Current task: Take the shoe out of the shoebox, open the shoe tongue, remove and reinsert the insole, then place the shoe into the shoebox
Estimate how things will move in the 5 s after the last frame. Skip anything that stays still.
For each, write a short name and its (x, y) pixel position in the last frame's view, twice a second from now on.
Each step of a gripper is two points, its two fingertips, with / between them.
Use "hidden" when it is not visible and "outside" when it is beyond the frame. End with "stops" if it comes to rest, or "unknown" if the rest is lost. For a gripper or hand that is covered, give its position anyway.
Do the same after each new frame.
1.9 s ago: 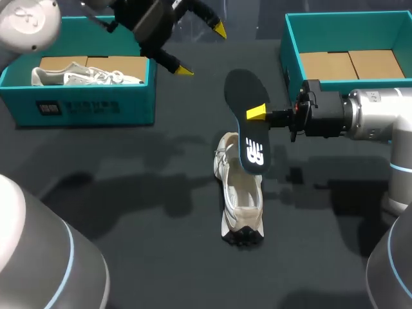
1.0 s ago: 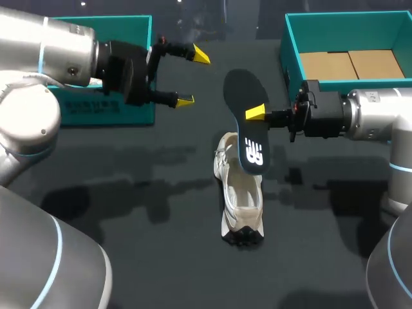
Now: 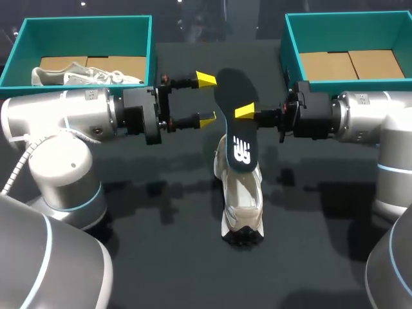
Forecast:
black and blue insole: (238, 119) (231, 119) (228, 121) (225, 123) (223, 123) (216, 125) (209, 128) (202, 130) (203, 134) (214, 143) (221, 150)
robot's left gripper: (215, 84)/(215, 115) (223, 95)/(222, 110) (229, 101)/(228, 111) (231, 107)/(231, 108) (229, 107)/(229, 108) (214, 109)/(214, 111) (205, 119)/(205, 121) (201, 116)/(200, 119) (206, 129)/(206, 132) (215, 144)/(214, 147) (221, 155)/(220, 158)
robot's right gripper: (235, 114)/(234, 115) (228, 113)/(228, 115) (224, 116)/(224, 118) (222, 117)/(222, 118) (226, 112)/(225, 124) (257, 113)/(251, 135) (258, 122)/(259, 138) (258, 126)/(267, 135) (279, 160)/(283, 149) (282, 176)/(282, 154) (290, 190)/(284, 164)

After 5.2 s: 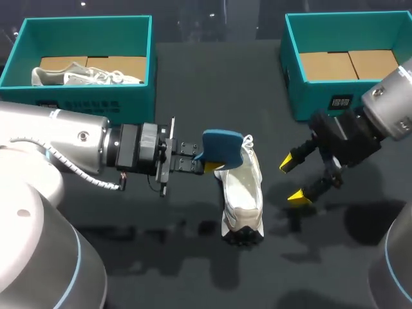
black and blue insole: (221, 151) (232, 156) (239, 157) (243, 160) (247, 165) (248, 167) (245, 174) (243, 180) (242, 182) stops
robot's left gripper: (224, 162)/(224, 164) (238, 168)/(238, 171) (243, 169)/(243, 171) (247, 171)/(247, 173) (252, 176)/(252, 178) (256, 178)/(256, 180) (252, 183)/(252, 186) (251, 189)/(251, 191) (250, 192)/(250, 195) (249, 191)/(248, 194) (247, 190)/(247, 193)
robot's right gripper: (290, 201)/(283, 172) (280, 211)/(273, 182) (274, 207)/(275, 179) (270, 211)/(272, 181) (269, 214)/(268, 184) (265, 215)/(264, 186) (264, 218)/(263, 189) stops

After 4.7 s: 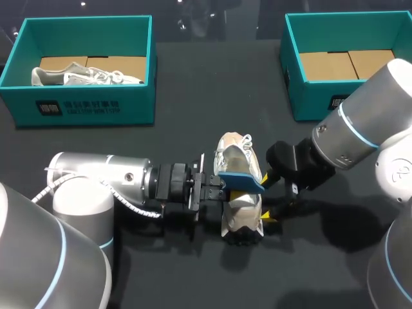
robot's left gripper: (248, 190)/(248, 193) (246, 190)/(246, 193) (243, 190)/(243, 192) (245, 183)/(245, 195) (251, 187)/(251, 201) (248, 191)/(248, 193) (248, 190)/(248, 194) (254, 187)/(254, 197) (250, 191)/(250, 193) (254, 184)/(253, 196) (253, 193)/(252, 195)

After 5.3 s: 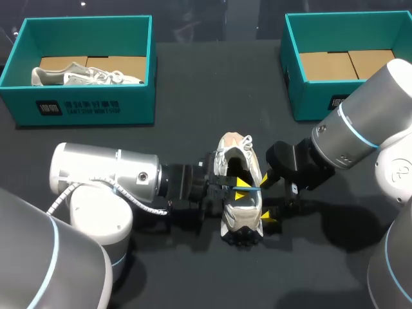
robot's left gripper: (250, 191)/(250, 193) (254, 185)/(254, 198) (250, 194)/(249, 196) (253, 193)/(253, 199) (249, 188)/(247, 202) (240, 187)/(236, 200) (227, 182)/(220, 195) (205, 178)/(201, 184) (195, 172)/(195, 172) (194, 181)/(194, 181) (214, 169)/(214, 169)
robot's right gripper: (263, 220)/(262, 191) (263, 220)/(262, 191) (263, 220)/(262, 191) (263, 220)/(262, 191) (263, 220)/(262, 191) (278, 216)/(277, 187) (309, 213)/(308, 184) (328, 210)/(319, 179) (328, 211)/(320, 180) (364, 208)/(357, 178) (369, 212)/(363, 181)

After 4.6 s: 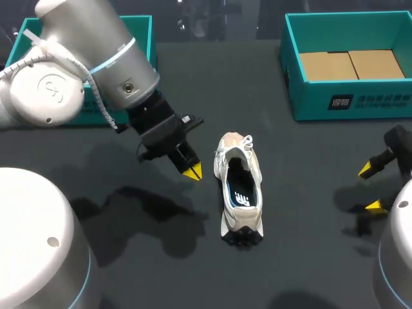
robot's left gripper: (198, 178)/(198, 178) (215, 168)/(215, 168) (235, 170)/(235, 170) (234, 185)/(234, 185) (235, 194)/(235, 194) (232, 206)/(232, 206) (239, 202)/(239, 202) (230, 207)/(230, 207) (234, 221)/(234, 221) (247, 214)/(247, 214) (246, 215)/(246, 215)

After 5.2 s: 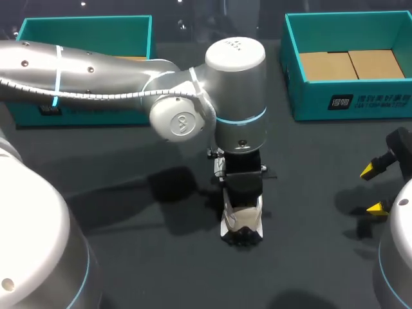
robot's left gripper: (246, 210)/(246, 210) (246, 193)/(246, 193) (241, 181)/(241, 181) (252, 182)/(234, 183) (259, 182)/(227, 184) (259, 173)/(226, 175) (251, 157)/(226, 160) (243, 139)/(231, 141) (244, 159)/(234, 160) (244, 183)/(236, 184) (246, 185)/(237, 186)

